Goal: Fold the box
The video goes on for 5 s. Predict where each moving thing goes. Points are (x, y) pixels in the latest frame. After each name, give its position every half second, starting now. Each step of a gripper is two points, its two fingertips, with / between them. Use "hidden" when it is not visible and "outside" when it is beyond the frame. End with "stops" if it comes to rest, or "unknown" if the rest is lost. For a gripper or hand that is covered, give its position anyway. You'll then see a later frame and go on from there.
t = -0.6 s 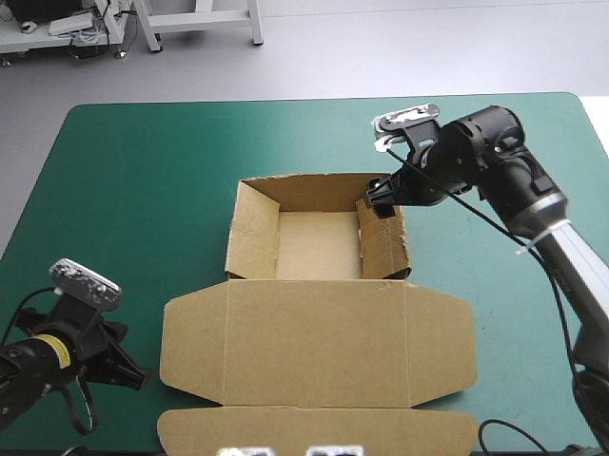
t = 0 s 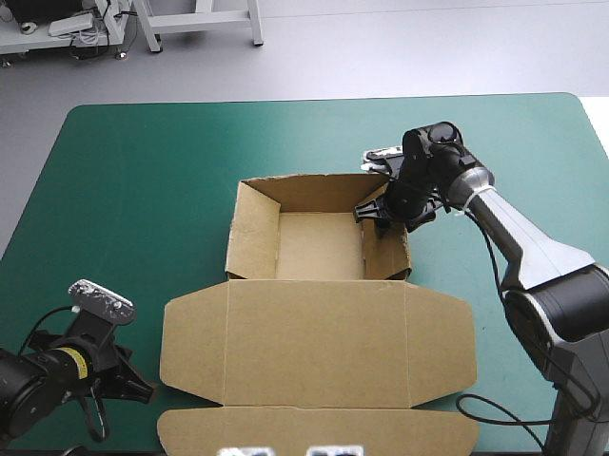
brown cardboard box: (318, 325) (393, 301) (461, 280) (489, 271) (505, 266) (507, 264) stops
left gripper: (153, 393)/(130, 356) (154, 393)/(131, 356) (155, 393)/(131, 356) (155, 393)/(131, 356) (156, 394)/(132, 357) (156, 395)/(133, 358) (158, 396)/(135, 359) (161, 400)/(140, 361) (165, 405)/(147, 366) (171, 412)/(156, 373) (177, 419)/(164, 379)
right gripper: (379, 231)/(395, 231) (467, 208)/(480, 209) (549, 189)/(559, 190) (589, 188)/(592, 191) (604, 171)/(604, 169) (594, 137)/(593, 125) (562, 133)/(561, 111) (471, 207)/(473, 176) (448, 278)/(453, 237) (462, 347)/(470, 296) (476, 416)/(487, 355)

